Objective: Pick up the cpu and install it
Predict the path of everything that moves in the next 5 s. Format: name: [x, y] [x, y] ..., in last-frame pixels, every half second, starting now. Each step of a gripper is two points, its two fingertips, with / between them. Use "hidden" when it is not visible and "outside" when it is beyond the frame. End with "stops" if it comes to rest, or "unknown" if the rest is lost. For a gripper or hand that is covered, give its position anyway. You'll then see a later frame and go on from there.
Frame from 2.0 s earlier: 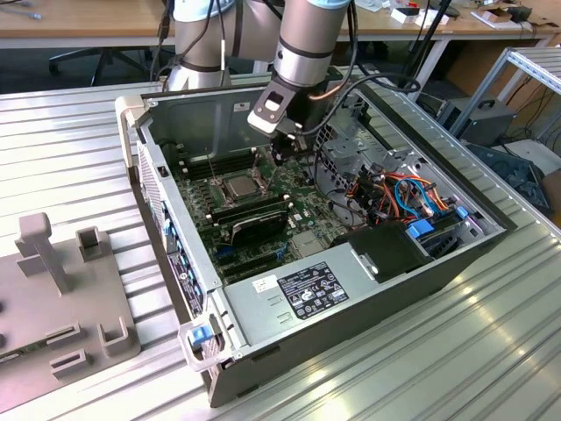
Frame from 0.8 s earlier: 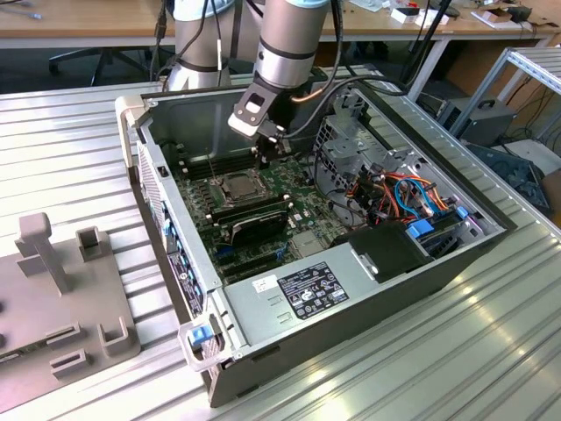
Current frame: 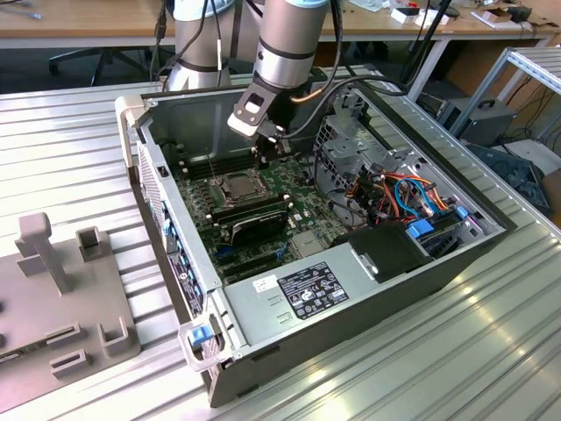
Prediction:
gripper: [262, 166]/[262, 166] [257, 167]/[257, 167] [250, 169]/[250, 169] [248, 170]/[248, 170] [247, 170]/[247, 170] [247, 170]/[247, 170] [247, 170]/[247, 170] [245, 171]/[245, 171] [240, 174]/[240, 173] [236, 178]/[236, 177] [234, 181]/[233, 180]

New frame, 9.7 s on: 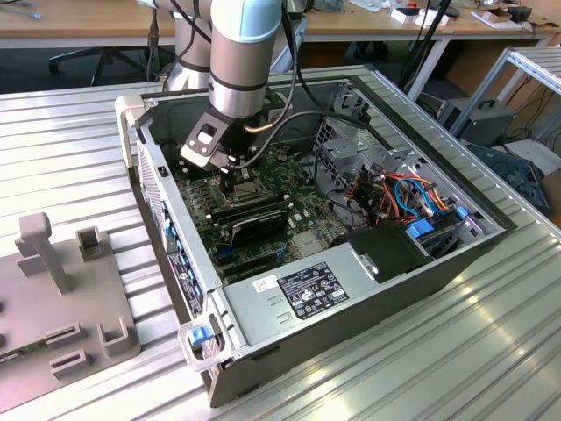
gripper: [227, 189]/[227, 189] [227, 189]/[227, 188] [228, 187]/[227, 187] [227, 186]/[226, 186] [227, 182]/[227, 182] [227, 181]/[227, 181] [231, 180]/[231, 180] [241, 178]/[241, 177] [244, 176]/[244, 176] stops

